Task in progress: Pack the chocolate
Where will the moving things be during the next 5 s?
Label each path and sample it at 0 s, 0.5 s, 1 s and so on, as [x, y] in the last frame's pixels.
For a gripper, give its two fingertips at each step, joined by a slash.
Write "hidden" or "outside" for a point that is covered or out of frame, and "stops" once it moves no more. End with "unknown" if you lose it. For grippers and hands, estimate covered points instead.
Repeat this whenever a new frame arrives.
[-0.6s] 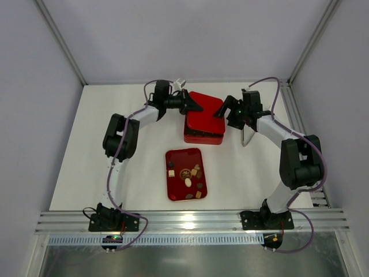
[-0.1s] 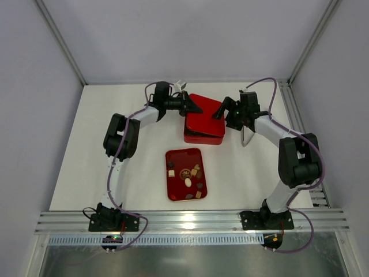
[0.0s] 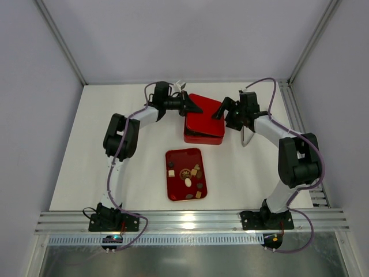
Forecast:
robot's left gripper: [202, 113]/[202, 112] [200, 112]/[200, 112] [201, 111]/[201, 111] [202, 113]/[202, 113] [203, 115]/[203, 114] [201, 117]/[202, 115] [197, 117]/[198, 114] [192, 117]/[193, 114] [189, 118]/[190, 116] [186, 118]/[187, 115] [183, 119]/[184, 115]

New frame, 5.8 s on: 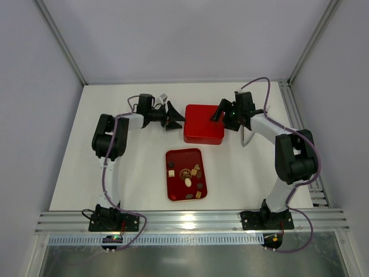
robot's left gripper: [182, 127]/[186, 120] [183, 130]/[187, 124] [181, 131]/[186, 124] [178, 124]/[185, 118] [177, 121]/[186, 115] [180, 117]/[188, 110] [180, 116]/[187, 109] [181, 115]/[188, 109] [182, 115]/[187, 110] [181, 115]/[187, 110] [171, 114]/[179, 107]
robot's right gripper: [211, 120]/[224, 127] [209, 117]/[222, 123] [209, 122]/[222, 128] [210, 117]/[223, 124] [212, 110]/[224, 117] [210, 107]/[221, 115] [211, 106]/[221, 114] [211, 106]/[219, 113] [211, 106]/[219, 112] [209, 106]/[219, 113] [210, 92]/[223, 99]

